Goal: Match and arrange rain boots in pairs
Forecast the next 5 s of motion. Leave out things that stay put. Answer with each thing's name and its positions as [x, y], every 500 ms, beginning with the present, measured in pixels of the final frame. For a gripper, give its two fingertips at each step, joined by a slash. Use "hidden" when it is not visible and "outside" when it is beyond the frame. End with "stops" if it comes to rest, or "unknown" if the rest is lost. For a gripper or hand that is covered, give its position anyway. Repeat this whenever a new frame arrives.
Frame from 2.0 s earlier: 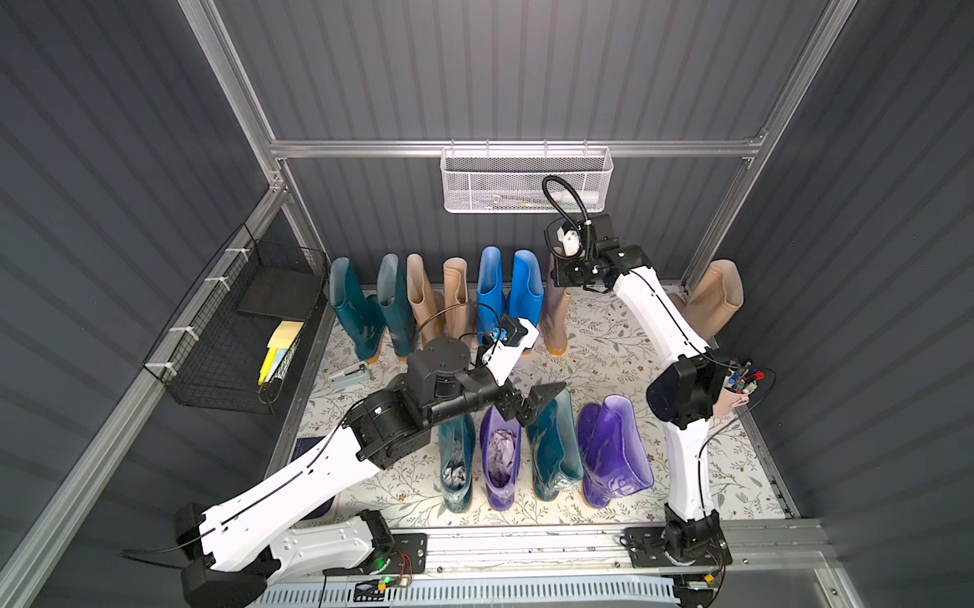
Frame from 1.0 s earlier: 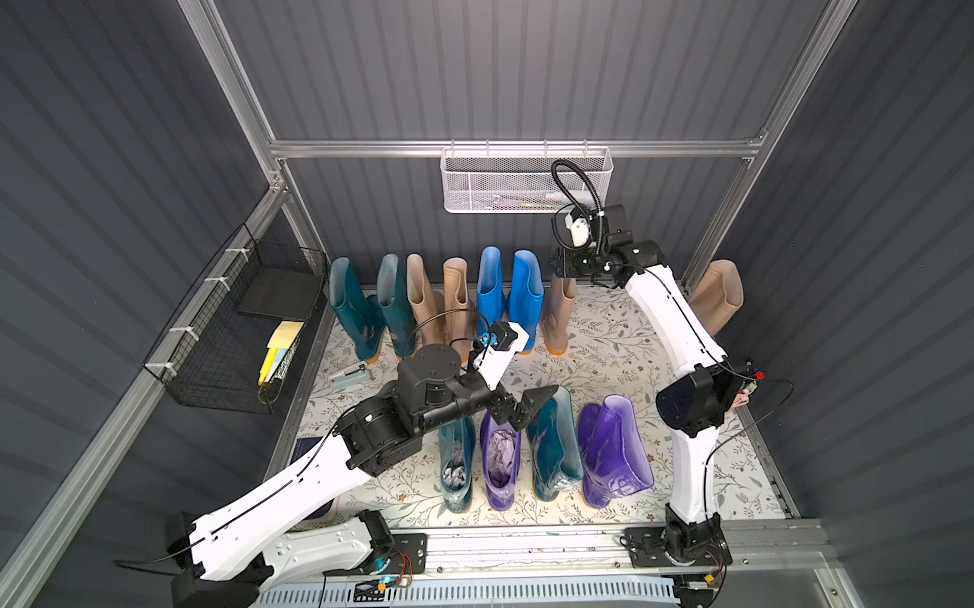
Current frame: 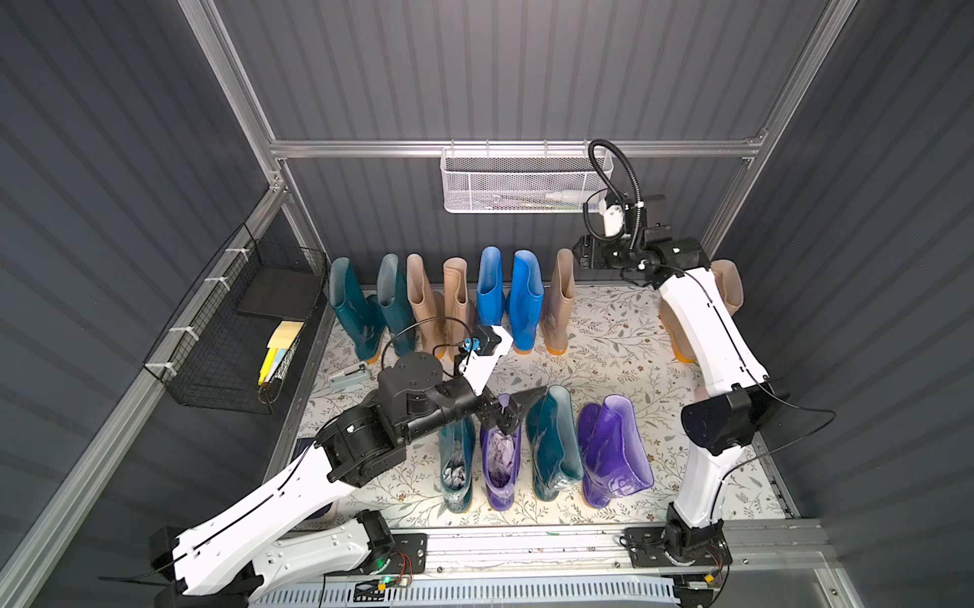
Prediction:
robot's left gripper: [510, 348]/[544, 387] [510, 349]/[545, 387] [514, 350]/[548, 388] [511, 349]/[546, 388] [511, 350]/[545, 388] [513, 355]/[547, 392] [525, 352]/[559, 388] [530, 348]/[564, 383] [522, 347]/[557, 383] stops
robot's right gripper: [575, 251]/[602, 251] [638, 258]/[669, 263] [675, 270]/[708, 281] [686, 271]/[720, 284] [714, 278]/[754, 295] [720, 283]/[763, 302] [710, 297]/[750, 312] [706, 294]/[736, 304] [716, 293]/[717, 294] [709, 292]/[711, 293] [692, 287]/[694, 288]

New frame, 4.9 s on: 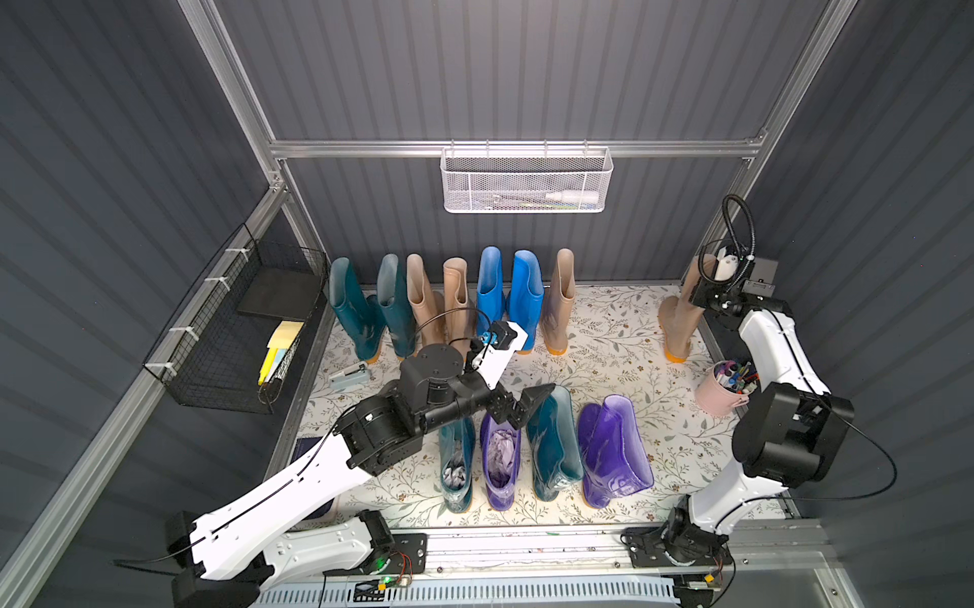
tan rain boot: [683, 310] [665, 309] [631, 305] [609, 302] [592, 300] [586, 300] [587, 302] stops
robot's left gripper: [518, 348]/[553, 385] [519, 349]/[553, 386] [518, 350]/[552, 387] [515, 350]/[550, 386] [511, 351]/[546, 387] [511, 351]/[547, 387] [514, 353]/[549, 388] [515, 351]/[550, 387] [510, 352]/[546, 387] [499, 356]/[536, 391] [497, 359]/[534, 392]
robot's right gripper: [695, 288]/[697, 289] [677, 285]/[679, 285] [647, 279]/[649, 279] [614, 274]/[616, 274] [588, 275]/[590, 276] [587, 277]/[589, 277] [587, 279]/[592, 280] [586, 277]/[599, 278] [589, 269]/[608, 271] [599, 263]/[623, 265] [610, 265]/[639, 267]

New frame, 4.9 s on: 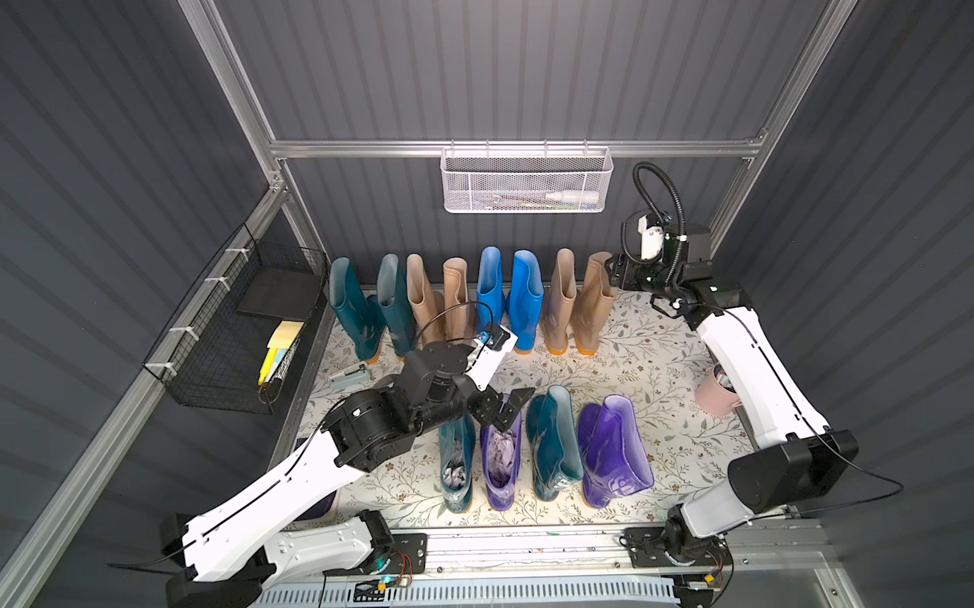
purple rain boot: [501, 453] [501, 453] [501, 453] [501, 453] [501, 453] [500, 453] [499, 454] [498, 454] [505, 423] [505, 375] [504, 333]
robot's left gripper: [495, 357]/[533, 390] [500, 357]/[538, 387] [498, 349]/[539, 376] [501, 350]/[542, 375] [495, 361]/[535, 384] [492, 384]/[531, 404] [500, 412]/[529, 427] [506, 418]/[507, 419] [511, 378]/[512, 378] [503, 333]/[504, 333] [493, 298]/[495, 298]
robot's right gripper: [606, 265]/[634, 266] [615, 290]/[646, 292] [618, 300]/[651, 303] [624, 306]/[659, 310] [621, 334]/[653, 335] [621, 350]/[652, 350] [618, 356]/[649, 356] [612, 352]/[640, 348] [600, 365]/[623, 346] [578, 394]/[596, 362] [529, 400]/[553, 359]

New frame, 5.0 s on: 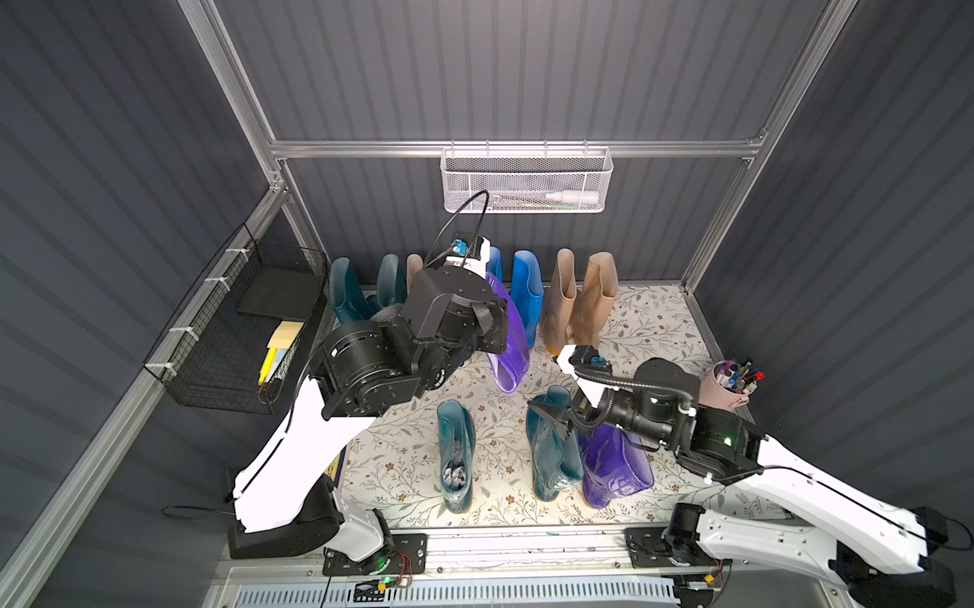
purple rain boot: [504, 333] [507, 328] [502, 327] [502, 325] [548, 303] [600, 275] [668, 263] [671, 292] [645, 301] [630, 298] [626, 295]
robot's left gripper: [493, 298]/[495, 298] [497, 293]/[499, 294] [493, 288]/[495, 288] [465, 275]/[501, 277] [461, 274]/[506, 279] [480, 268]/[531, 281] [510, 286]/[557, 308] [522, 306]/[565, 330] [510, 306]/[555, 327] stops
robot's right gripper: [529, 400]/[553, 359] [500, 366]/[532, 329] [508, 339]/[516, 330] [518, 339]/[519, 337] [558, 322]/[559, 321] [622, 290]/[624, 290] [684, 281]/[686, 281] [682, 301]/[684, 301] [648, 310]/[650, 310] [630, 300]/[632, 300] [622, 301]/[635, 303]

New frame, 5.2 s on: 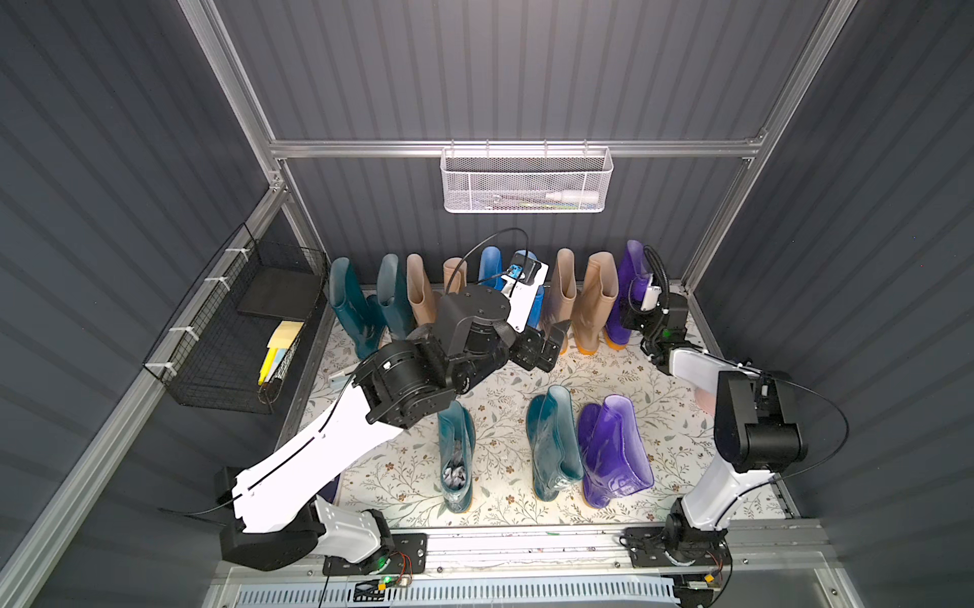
purple rain boot: [613, 451] [613, 451] [613, 451] [613, 451] [613, 451] [613, 451] [614, 452] [618, 453] [632, 436] [652, 408] [665, 365]
robot's left gripper: [519, 296]/[567, 322] [526, 305]/[571, 335] [523, 314]/[566, 346] [531, 339]/[570, 372] [531, 344]/[571, 375] [527, 343]/[568, 372] [526, 342]/[567, 371] [521, 346]/[562, 375] [520, 345]/[561, 374] [521, 341]/[562, 371] [515, 336]/[557, 365]
robot's right gripper: [622, 300]/[638, 303] [625, 298]/[645, 301] [631, 304]/[655, 309] [644, 331]/[672, 338] [620, 386]/[649, 386] [613, 430]/[642, 426] [604, 436]/[631, 431] [625, 429]/[625, 429] [655, 417]/[656, 417] [677, 388]/[678, 388] [684, 340]/[684, 340]

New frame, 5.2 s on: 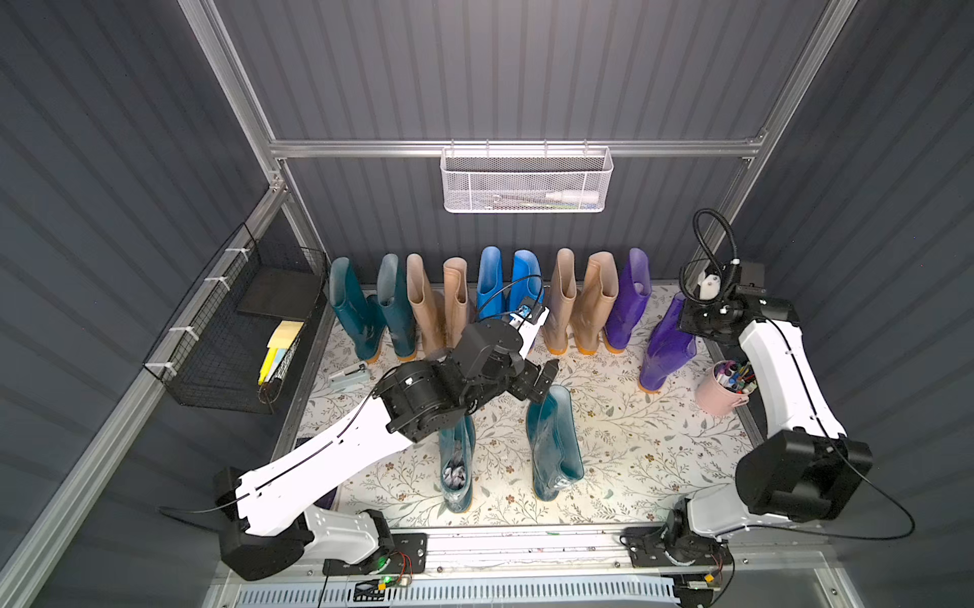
purple rain boot: [668, 344] [657, 312] [653, 307] [652, 304] [656, 306] [655, 304] [651, 302] [654, 300] stops
robot's left gripper: [512, 333]/[555, 361] [504, 330]/[549, 355] [495, 328]/[542, 351] stops
robot's right gripper: [681, 320]/[682, 320] [671, 288]/[672, 289] [658, 278]/[658, 278] [651, 272]/[656, 272] [649, 274]/[671, 276] [653, 286]/[675, 292] [660, 285]/[666, 286] [671, 277]/[673, 277] [679, 279]/[682, 280] [665, 276]/[686, 279] [659, 267]/[679, 272]

